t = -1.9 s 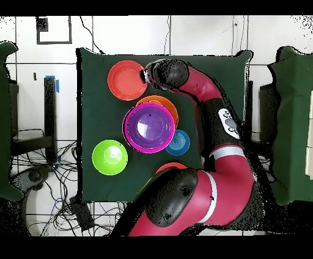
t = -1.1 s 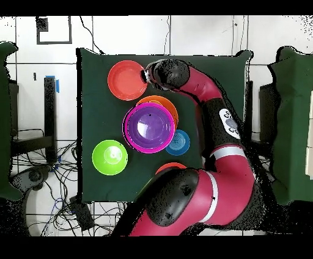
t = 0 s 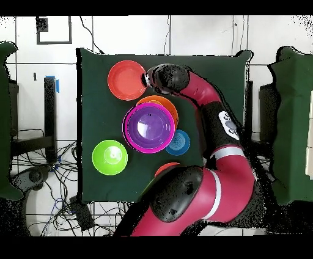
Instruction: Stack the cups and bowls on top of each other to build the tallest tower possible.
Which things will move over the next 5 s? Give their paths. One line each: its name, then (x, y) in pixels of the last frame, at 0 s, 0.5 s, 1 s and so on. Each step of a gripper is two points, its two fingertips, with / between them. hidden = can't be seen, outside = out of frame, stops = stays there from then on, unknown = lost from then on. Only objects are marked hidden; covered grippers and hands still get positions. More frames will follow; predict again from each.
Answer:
red bowl: (127, 80) (127, 80) (127, 80) (126, 80) (123, 80) (121, 81) (122, 80) (121, 80) (120, 88) (116, 96) (116, 99)
gripper: (144, 78)/(152, 75) (141, 82)/(149, 79) (140, 83)/(148, 80) (138, 84)/(146, 80) (137, 80)/(145, 77) (139, 77)/(139, 77) (139, 73)/(139, 73) (138, 73)/(138, 73) (135, 80)/(135, 80) (131, 87)/(131, 87) (129, 90)/(129, 90)

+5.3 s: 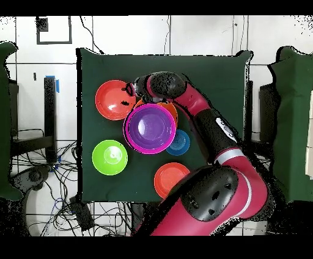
gripper: (126, 88)/(130, 87) (120, 81)/(128, 79) (116, 80)/(124, 77) (114, 78)/(122, 75) (116, 70)/(124, 67) (120, 67)/(128, 64) (127, 74)/(134, 70) (128, 73)/(136, 69) (130, 72)/(138, 68) (132, 74)/(140, 70) (130, 82)/(137, 78)

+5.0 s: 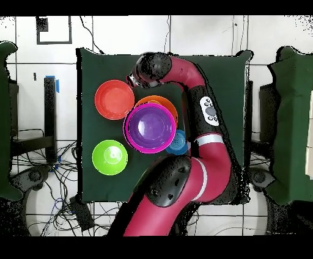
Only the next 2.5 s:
red bowl: (114, 100) (111, 106) stops
gripper: (130, 83)/(137, 78) (128, 93)/(135, 90) (128, 92)/(135, 88) (133, 74)/(140, 70) (143, 58)/(151, 53) (157, 47)/(166, 41)

